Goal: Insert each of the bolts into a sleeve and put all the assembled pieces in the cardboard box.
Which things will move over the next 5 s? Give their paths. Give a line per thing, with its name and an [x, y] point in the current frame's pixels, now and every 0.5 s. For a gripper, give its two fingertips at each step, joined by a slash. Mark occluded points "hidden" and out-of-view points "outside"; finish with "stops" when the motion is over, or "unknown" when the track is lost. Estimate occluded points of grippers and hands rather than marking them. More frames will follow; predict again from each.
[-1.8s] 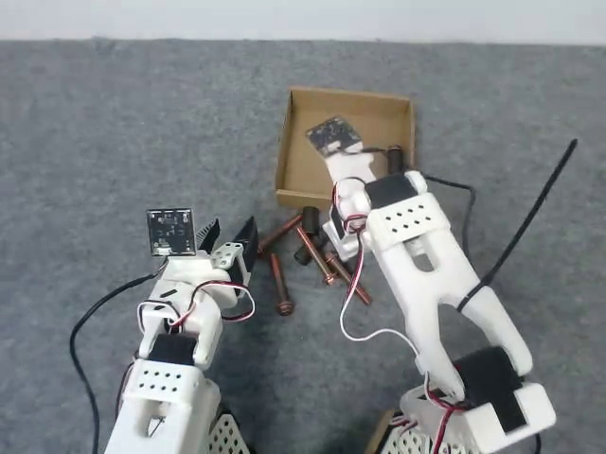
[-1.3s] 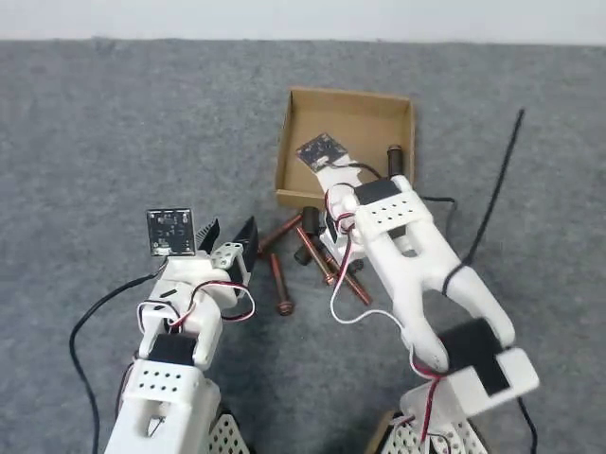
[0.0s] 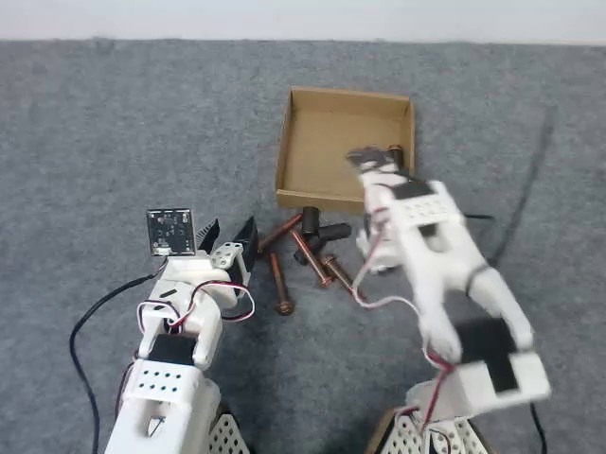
copper bolt: [346, 281] [346, 281] [346, 281] [346, 281] [346, 281] [348, 279] [342, 281] [325, 281] hidden [198, 225] [185, 230]
left gripper: [217, 219]/[253, 217] [220, 223]/[256, 221] [234, 220]/[270, 222] [311, 232]/[347, 227] [315, 253]/[348, 247] [322, 266]/[349, 260] [330, 268]/[346, 264] [321, 264]/[334, 266] [290, 235]/[303, 236] [188, 214]/[202, 210] [175, 219]/[187, 215]
right gripper: [370, 260]/[390, 253] [416, 279]/[435, 276] [436, 285]/[454, 283] [436, 284]/[454, 282] [436, 283]/[455, 281] [437, 283]/[455, 281] [437, 283]/[455, 281] [437, 283]/[455, 281] [437, 283]/[455, 281] [427, 281]/[446, 278] [406, 217]/[425, 214]

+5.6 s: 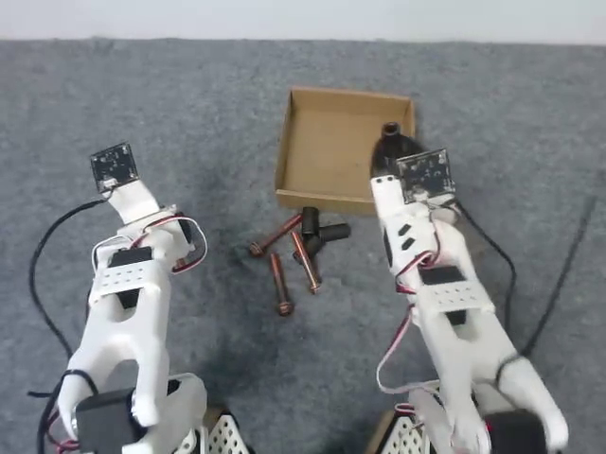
black sleeve: [390, 134] [384, 160] [383, 190] [385, 210] [385, 210] [380, 211] [372, 214] [361, 219] stops
copper bolt: [170, 236] [171, 234] [172, 233] [193, 205] [274, 141] [321, 143] [349, 147] [349, 152] [352, 166] [354, 172] [357, 174]
left gripper: [158, 226]/[170, 220] [159, 224]/[171, 218] [160, 223]/[172, 217] [182, 193]/[195, 189] [266, 131]/[279, 130] [313, 134]/[327, 134] [342, 138]/[356, 139] [342, 142]/[356, 144] [345, 155]/[359, 157] [347, 162]/[361, 164] [350, 164]/[364, 166]
right gripper: [381, 141]/[401, 136] [374, 164]/[395, 160] [372, 191]/[393, 189] [375, 212]/[395, 209] [375, 212]/[395, 209] [369, 214]/[390, 210] [361, 217]/[383, 213] [351, 222]/[372, 217] stops

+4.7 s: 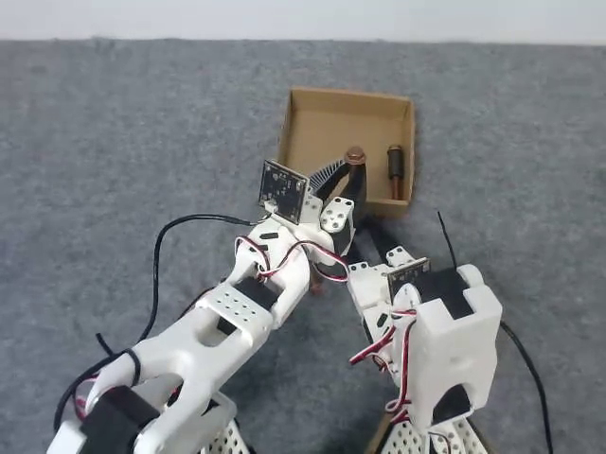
copper bolt: [355, 173] [359, 175] [362, 184] [360, 191] [358, 210] [358, 210] [365, 210] [368, 219] stops
left gripper: [347, 164]/[362, 166] [351, 165]/[365, 166] [355, 173]/[369, 175] [352, 182]/[366, 184] [349, 201]/[364, 203] [349, 201]/[364, 203] [351, 194]/[372, 201] [364, 201]/[384, 212] [295, 183]/[319, 186] [219, 195]/[235, 194] [180, 231]/[191, 230]

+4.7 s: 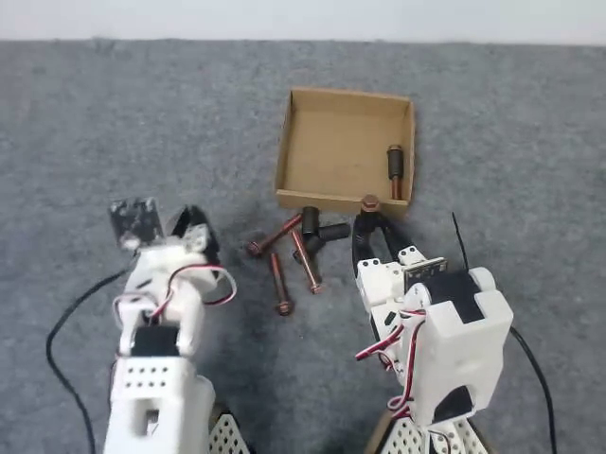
black sleeve: [368, 219] [368, 217] [390, 164] [383, 143] [376, 136] [376, 165] [379, 168] hidden hidden hidden hidden
copper bolt: [368, 219] [368, 218] [390, 166] [383, 149] [377, 144] [376, 170] [379, 173] hidden hidden hidden hidden
left gripper: [187, 207]/[197, 206] [176, 247]/[187, 246] [180, 253]/[190, 253] [184, 252]/[194, 252] [187, 252]/[197, 252] stops
right gripper: [358, 219]/[379, 216] [358, 218]/[379, 214] [379, 163]/[401, 160] [373, 146]/[393, 143] [368, 140]/[387, 137] [366, 160]/[389, 157] [363, 162]/[390, 157] [335, 206]/[359, 193] [323, 240]/[336, 216] [329, 242]/[335, 216] [332, 242]/[333, 220]

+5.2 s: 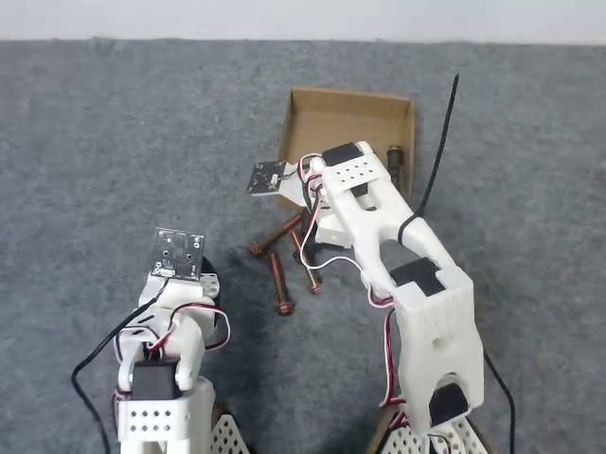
left gripper: [191, 253]/[202, 254] [191, 253]/[202, 254] [191, 253]/[202, 254] [191, 253]/[202, 254] [191, 253]/[202, 254] [196, 240]/[207, 242] [221, 232]/[230, 239] [267, 259]/[271, 280] [283, 258]/[283, 282] [280, 251]/[277, 276] [294, 248]/[290, 271]
right gripper: [332, 241]/[331, 222] [369, 249]/[374, 232] [405, 257]/[416, 241] [436, 288]/[452, 280] [450, 305]/[469, 302] stops

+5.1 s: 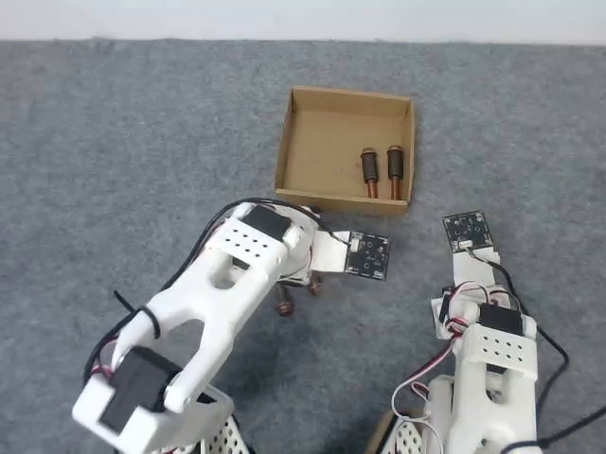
black sleeve: hidden hidden hidden hidden hidden hidden hidden hidden [408, 188] [369, 169] [350, 151]
copper bolt: [306, 261] [308, 260] [311, 259] hidden hidden hidden hidden hidden [162, 258] stops
left gripper: [296, 247]/[293, 270] [303, 249]/[299, 270] [314, 254]/[310, 270] [324, 256]/[324, 268] [327, 243]/[337, 253] [287, 219]/[300, 223] [236, 225]/[249, 224] [181, 239]/[194, 234] [149, 247]/[161, 240] stops
right gripper: [451, 308]/[470, 305] [451, 308]/[470, 305] [451, 308]/[470, 305] [451, 308]/[470, 305] [451, 308]/[470, 305] [451, 308]/[470, 305] [439, 272]/[458, 269] [424, 227]/[444, 223] [398, 192]/[419, 189] [357, 172]/[381, 170] [338, 154]/[362, 152]

